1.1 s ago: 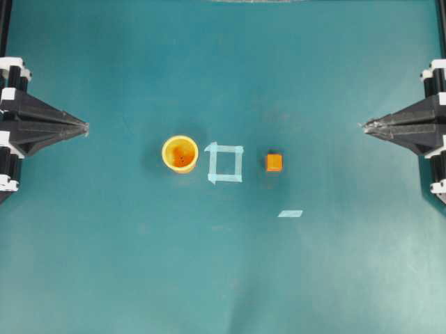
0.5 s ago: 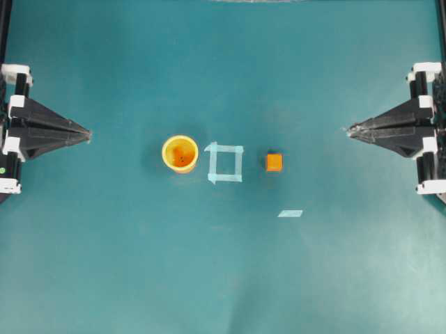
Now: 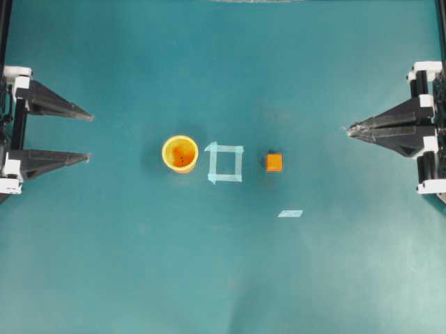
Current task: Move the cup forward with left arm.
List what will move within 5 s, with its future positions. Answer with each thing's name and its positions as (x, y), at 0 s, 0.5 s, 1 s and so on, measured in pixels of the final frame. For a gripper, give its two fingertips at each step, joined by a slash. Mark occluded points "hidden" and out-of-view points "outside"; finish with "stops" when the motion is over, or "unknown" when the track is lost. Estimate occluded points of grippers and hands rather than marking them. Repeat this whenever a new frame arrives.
yellow-orange plastic cup: (180, 154) (180, 154) (180, 154) (180, 154) (180, 154) (183, 154) (186, 154) (187, 156) (184, 184) (178, 227) (171, 269)
robot's left gripper: (94, 111)/(89, 160) (118, 129)/(116, 170) (144, 137)/(142, 176) (157, 126)/(159, 169) (174, 137)/(174, 180) (182, 140)/(182, 182) (193, 134)/(194, 177) (193, 139)/(194, 174) (194, 156)/(192, 192) (191, 197)/(183, 234) (185, 254)/(169, 291)
robot's right gripper: (357, 141)/(356, 123) (359, 139)/(358, 121) (363, 137)/(361, 119) (368, 135)/(367, 116) (373, 133)/(372, 114) stops

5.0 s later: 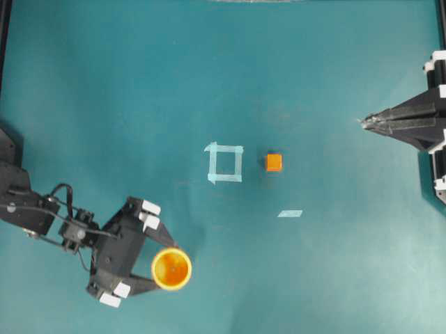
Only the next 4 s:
yellow-orange plastic cup: (171, 269) (166, 296) (160, 317) (158, 321) stops
robot's left gripper: (185, 252)/(169, 290) (181, 279)/(162, 317) (175, 303)/outside (175, 308)/outside stops

